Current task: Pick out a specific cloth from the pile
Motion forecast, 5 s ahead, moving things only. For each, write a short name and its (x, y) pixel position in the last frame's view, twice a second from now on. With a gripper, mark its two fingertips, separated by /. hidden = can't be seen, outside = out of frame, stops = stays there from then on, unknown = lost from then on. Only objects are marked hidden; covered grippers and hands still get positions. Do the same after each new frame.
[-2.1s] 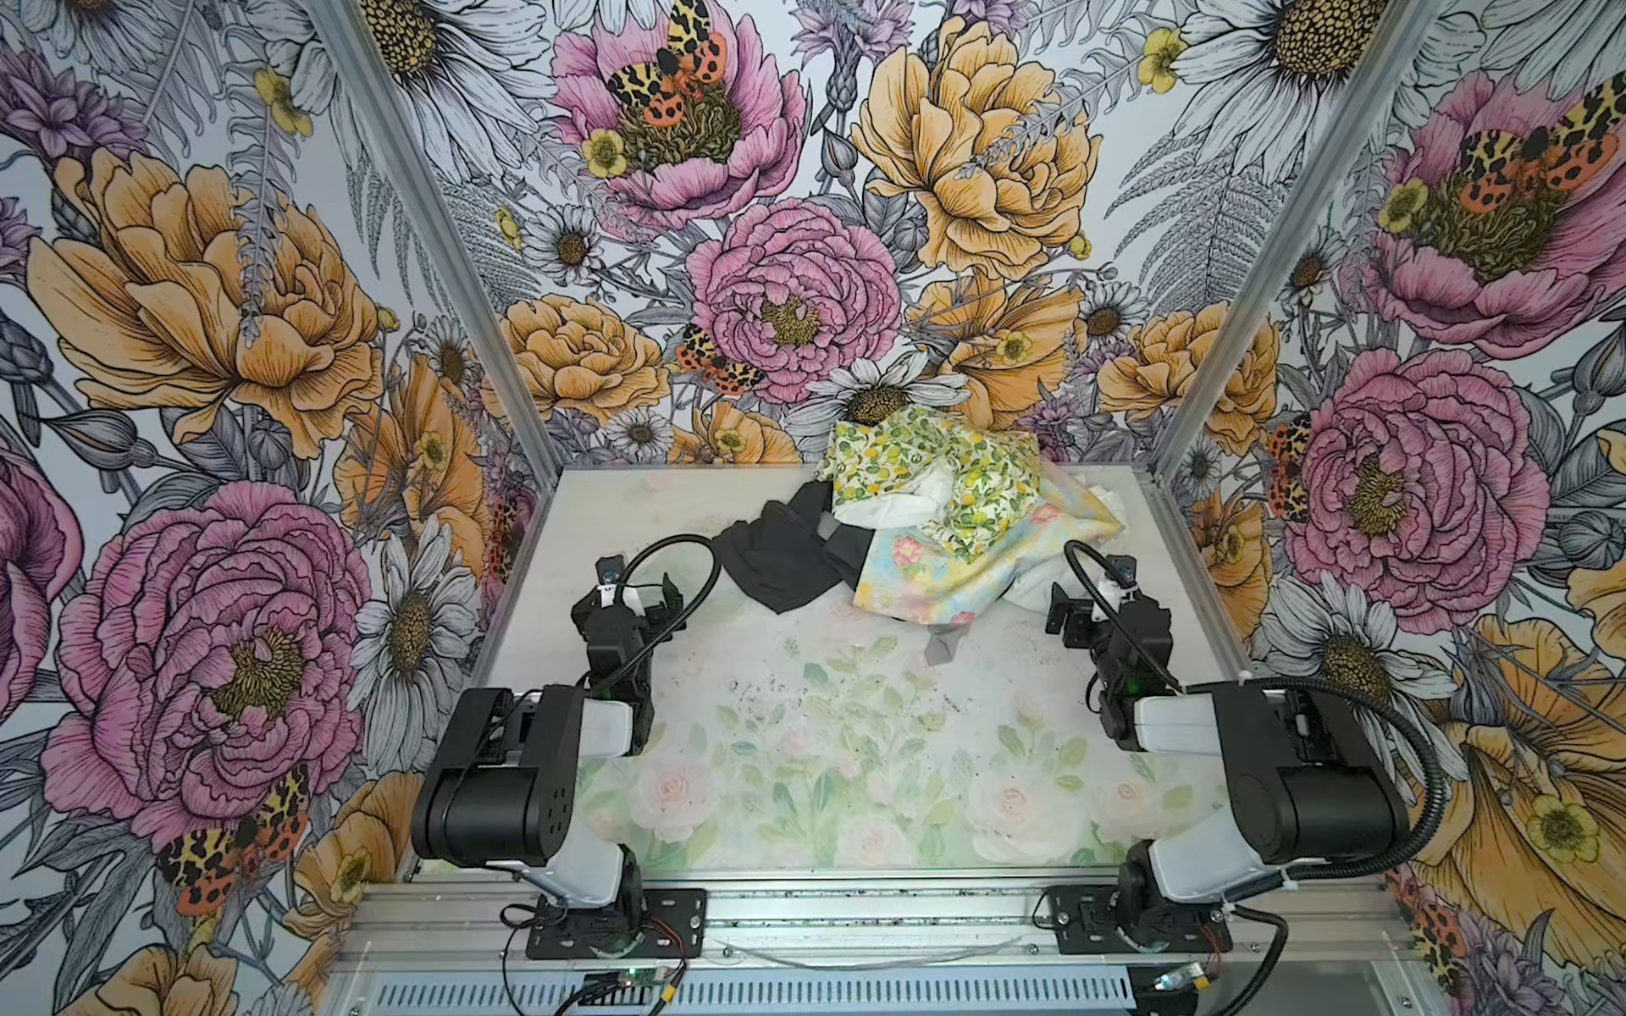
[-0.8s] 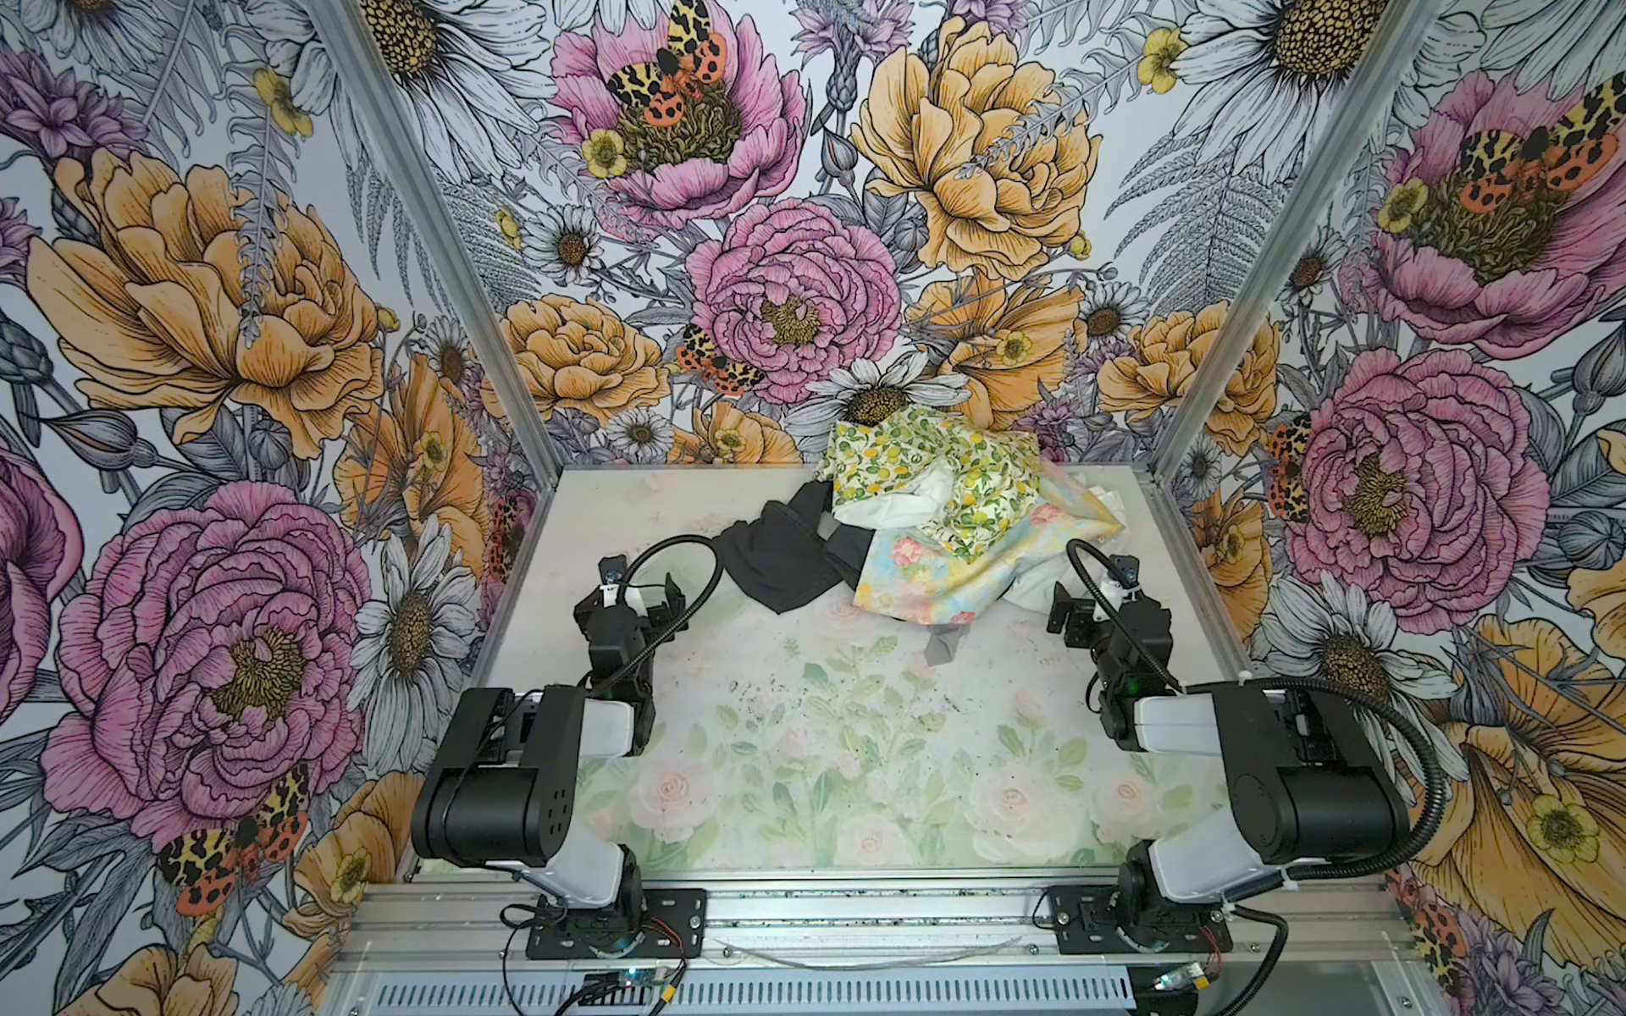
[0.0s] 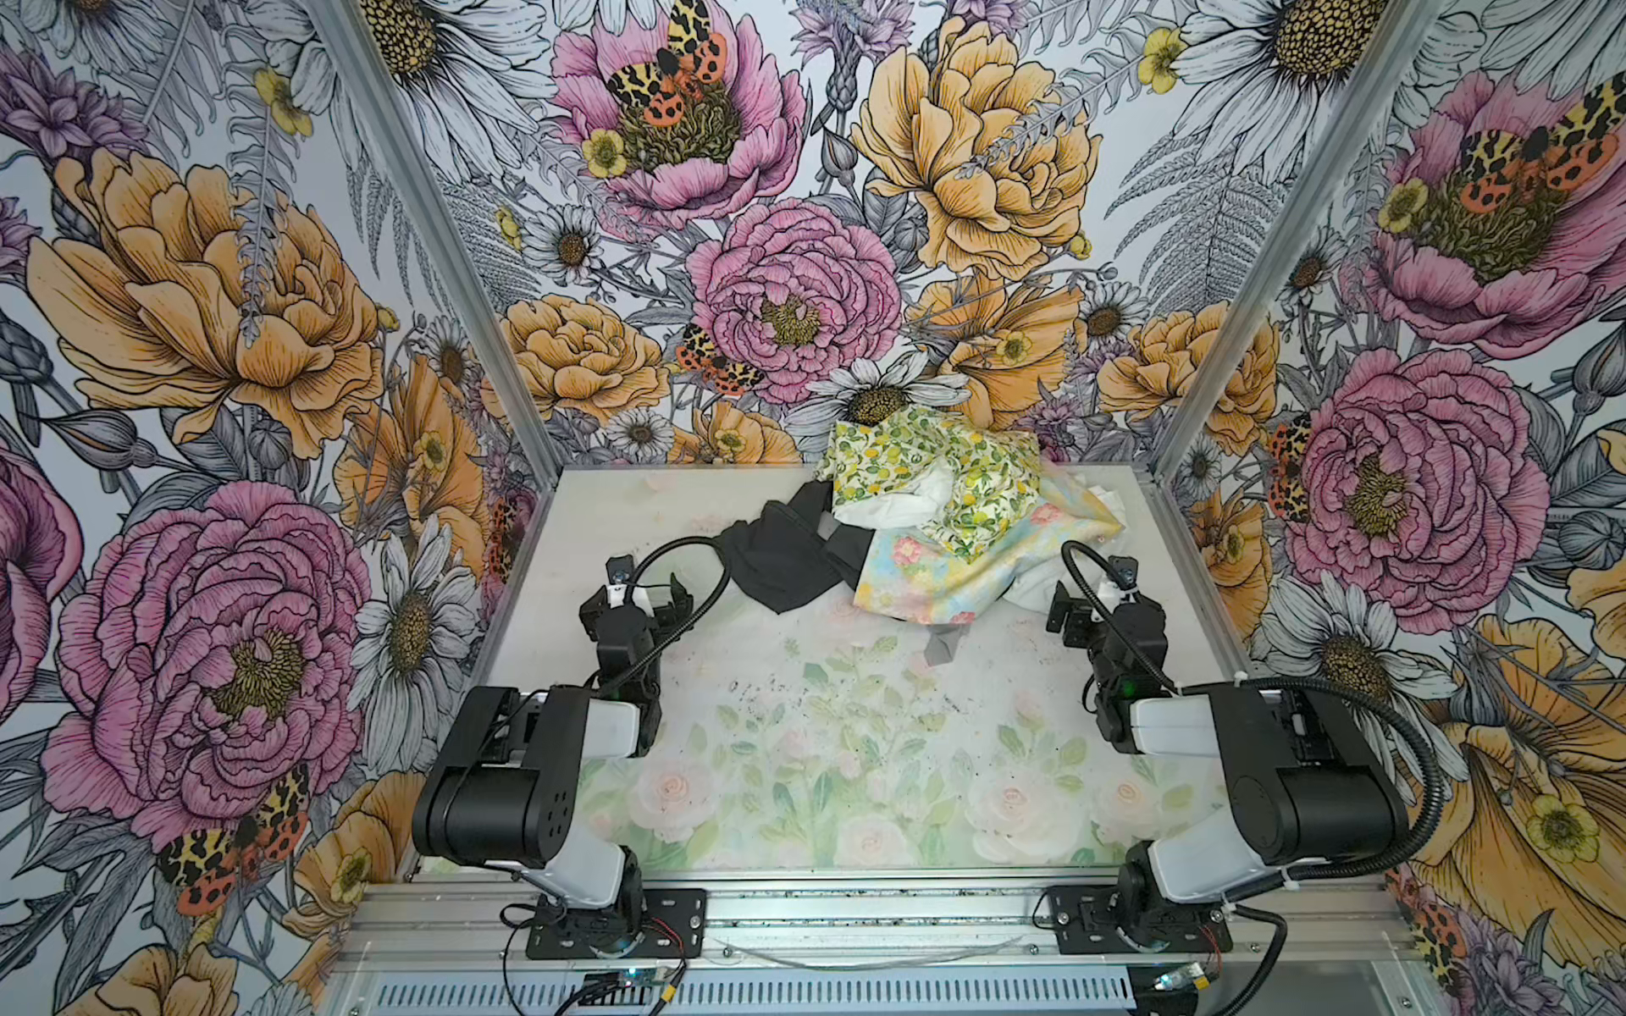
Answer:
robot's left gripper: (609, 588)/(673, 579) (615, 576)/(681, 570) (652, 524)/(720, 520) (729, 529)/(790, 529) (775, 550)/(831, 556) (827, 576)/(883, 602) (865, 598)/(915, 645) stops
robot's right gripper: (1062, 585)/(1127, 592) (1067, 584)/(1134, 593) (1087, 577)/(1157, 593) (1107, 554)/(1171, 585) (1080, 577)/(1120, 615) (1079, 580)/(1100, 621) (1067, 575)/(1082, 616) (1064, 566)/(1073, 610) (1045, 562)/(1050, 606) (1051, 557)/(1050, 600) (1067, 573)/(1067, 575)

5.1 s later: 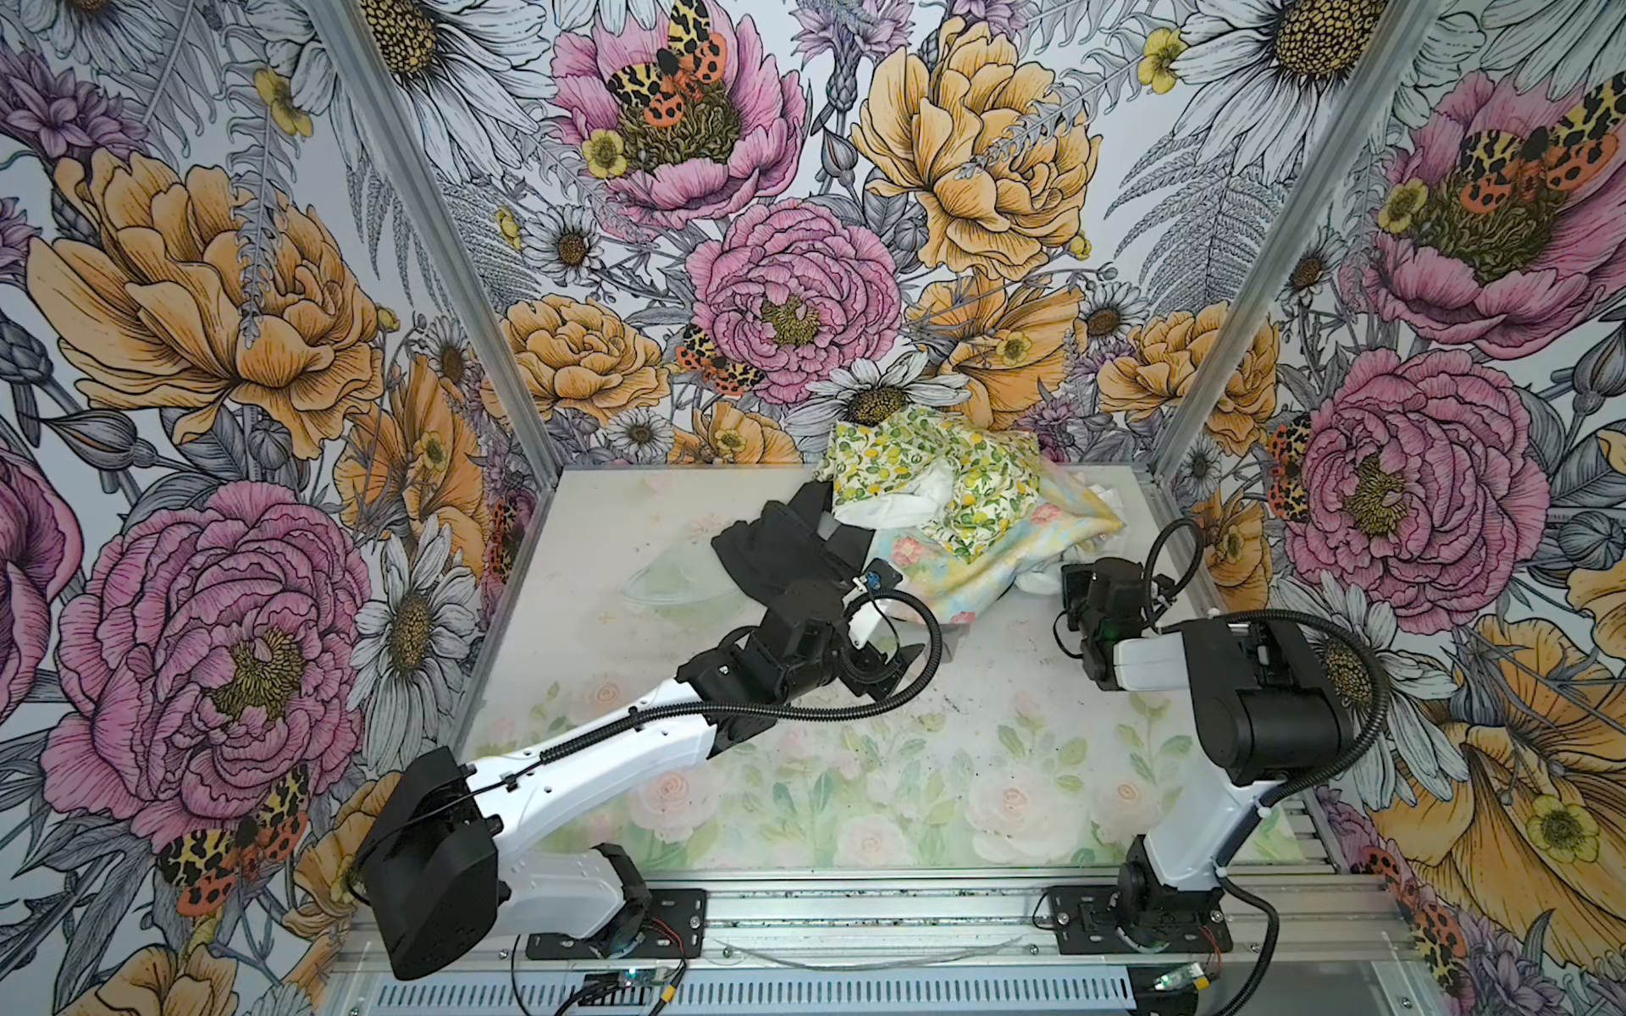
white cloth: (1057, 549) (1073, 520) (1093, 480) (1109, 435) (1117, 393) (1104, 438) (1067, 455) (1052, 497) (1032, 504) (1028, 501) (1041, 484)
pastel floral cloth: (976, 551) (975, 544) (965, 540) (958, 536) (953, 533) (954, 547) (944, 552) (936, 554) (929, 555) stops
robot's left gripper: (868, 597)/(919, 648) (851, 587)/(906, 632) (838, 577)/(895, 619) (833, 575)/(891, 614) (831, 576)/(888, 613) (897, 535)/(957, 565) (970, 490)/(1027, 520) (975, 453)/(1028, 480) (986, 448)/(987, 449) (983, 424)/(984, 425) (1013, 396)/(1015, 397)
robot's right gripper: (1075, 567)/(1076, 569) (1103, 500)/(1104, 502) (1135, 392)/(1136, 394) (1154, 308)/(1156, 310) (1165, 243)/(1166, 245) (1092, 321)/(1094, 323) (1026, 338)/(1028, 340) (978, 386)/(980, 387) (986, 405)/(987, 406) (1040, 451)/(1090, 476) (1032, 508)/(1093, 520)

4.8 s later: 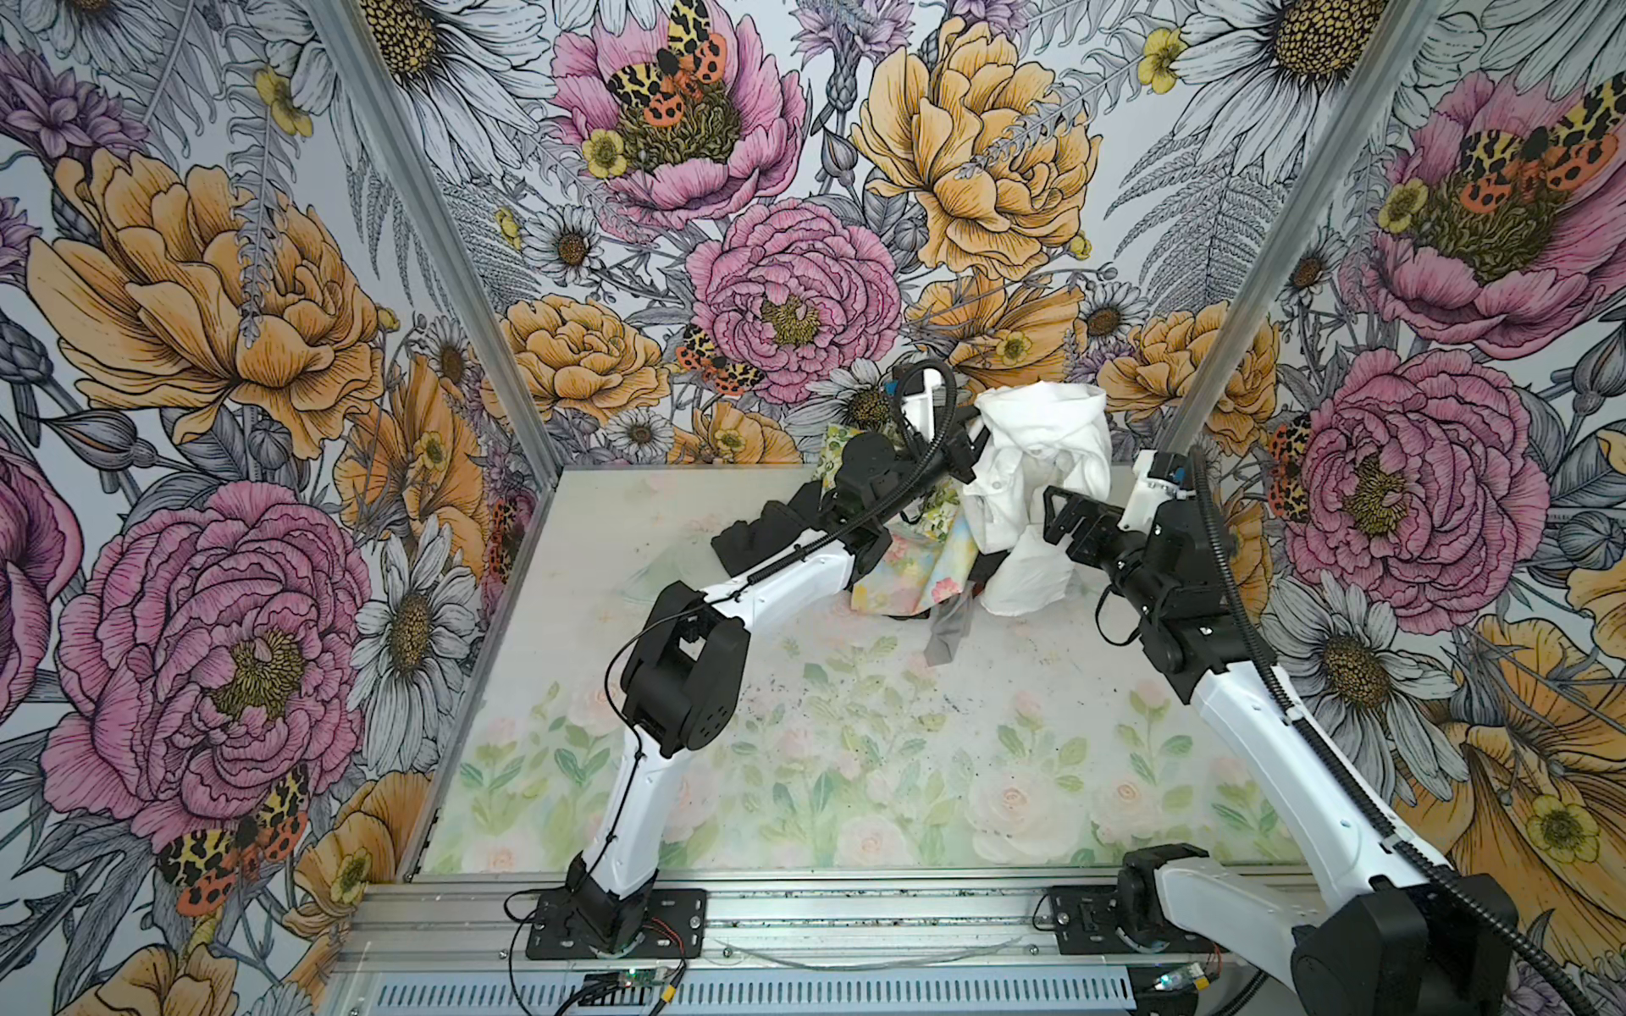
white cloth: (1037, 485) (1046, 477) (1047, 440) (1068, 408) (1115, 338) (1077, 342) (959, 345) (819, 386) (787, 465) (807, 486) (820, 489)
pastel floral cloth: (920, 554) (920, 553) (924, 548) (933, 546) (953, 559) stops
robot's left gripper: (1000, 401)/(1001, 402) (1018, 402)/(1020, 402) (1007, 387)/(1009, 387) (975, 401)/(987, 403) (944, 453)/(974, 458) (908, 476)/(941, 481) (807, 471)/(844, 469) (678, 512)/(724, 495) (670, 519)/(720, 505) (743, 476)/(784, 481) (755, 488)/(796, 501)
robot's right gripper: (1047, 490)/(1106, 510) (994, 497)/(1056, 497) (1034, 432)/(1037, 432) (1085, 379)/(1089, 379) (1157, 289)/(1161, 290) (1123, 274)/(1126, 274) (975, 277)/(979, 276) (774, 312)/(777, 310) (789, 388)/(792, 386) (816, 407)/(819, 406) (837, 404)/(840, 403)

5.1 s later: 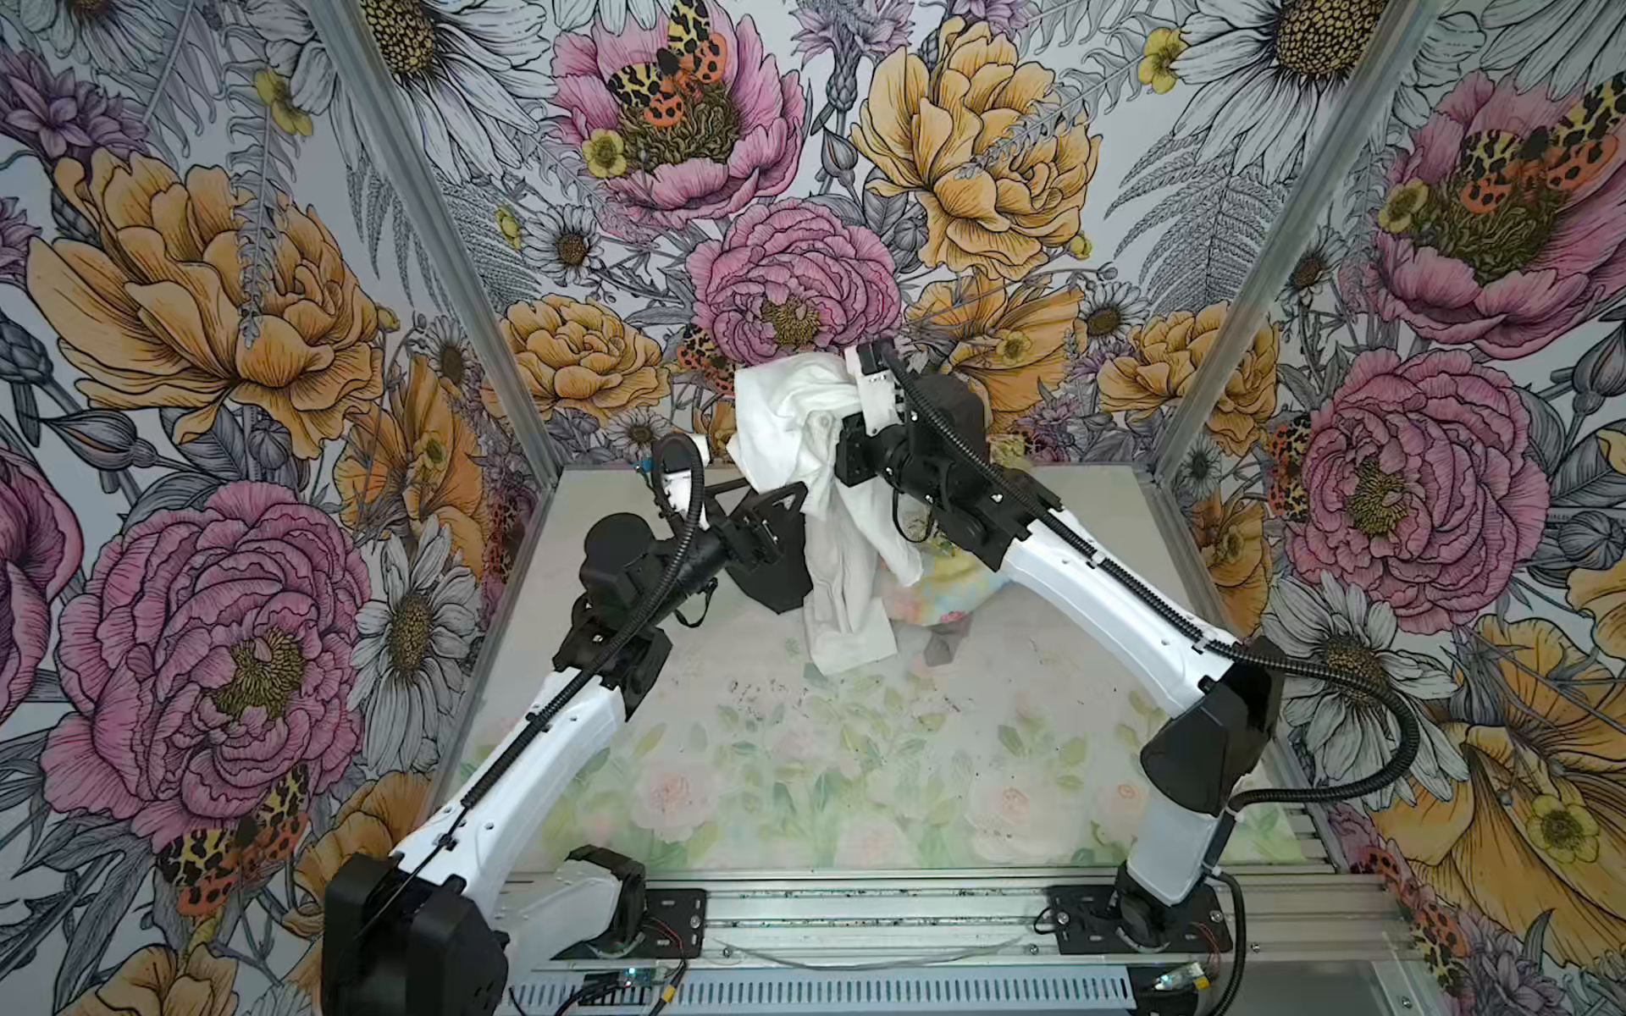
white cloth: (823, 490) (823, 500) (780, 470) (693, 492) (606, 514) (597, 565) (599, 597) (593, 606) (586, 603) stops
robot's left gripper: (763, 480)/(804, 489) (796, 441)/(797, 442) (710, 387)/(714, 386) (508, 389)/(512, 387) (462, 386)/(466, 383) (549, 504)/(553, 502) (558, 598)/(562, 595) (637, 635)/(640, 633) (627, 624)/(629, 622) (596, 615)/(638, 586) (597, 581)/(661, 556)
robot's right gripper: (826, 415)/(829, 414) (805, 443)/(808, 442) (760, 468)/(791, 452) (742, 498)/(784, 474) (761, 517)/(804, 492) (793, 516)/(837, 494) (817, 535)/(861, 515) (855, 542)/(899, 526) (883, 535)/(929, 524) (900, 549)/(951, 535) (948, 539)/(1013, 526)

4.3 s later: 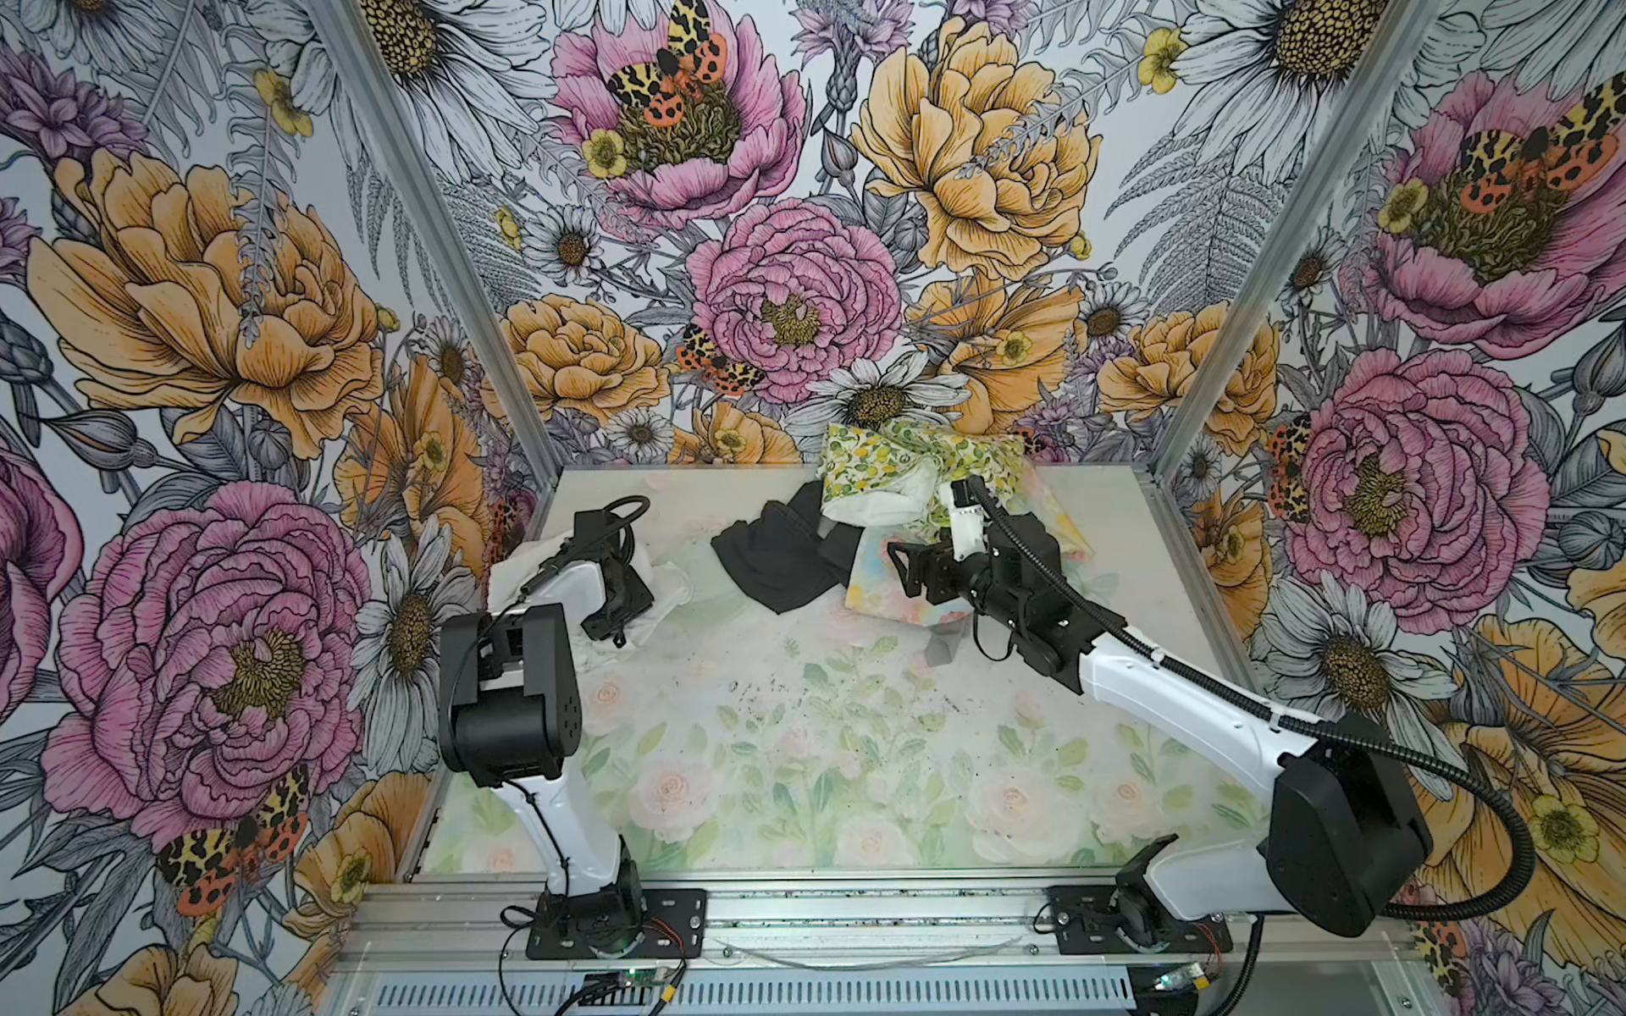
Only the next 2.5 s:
robot's left gripper: (612, 622)/(635, 607) (590, 599)/(650, 566) (613, 586)/(677, 569) (599, 594)/(662, 579) (606, 594)/(668, 584) (612, 591)/(675, 583)
robot's right gripper: (890, 546)/(939, 533) (918, 546)/(979, 531) (1012, 572)/(1082, 568) (1065, 602)/(1135, 610) (1065, 597)/(1131, 605) (1062, 584)/(1128, 591)

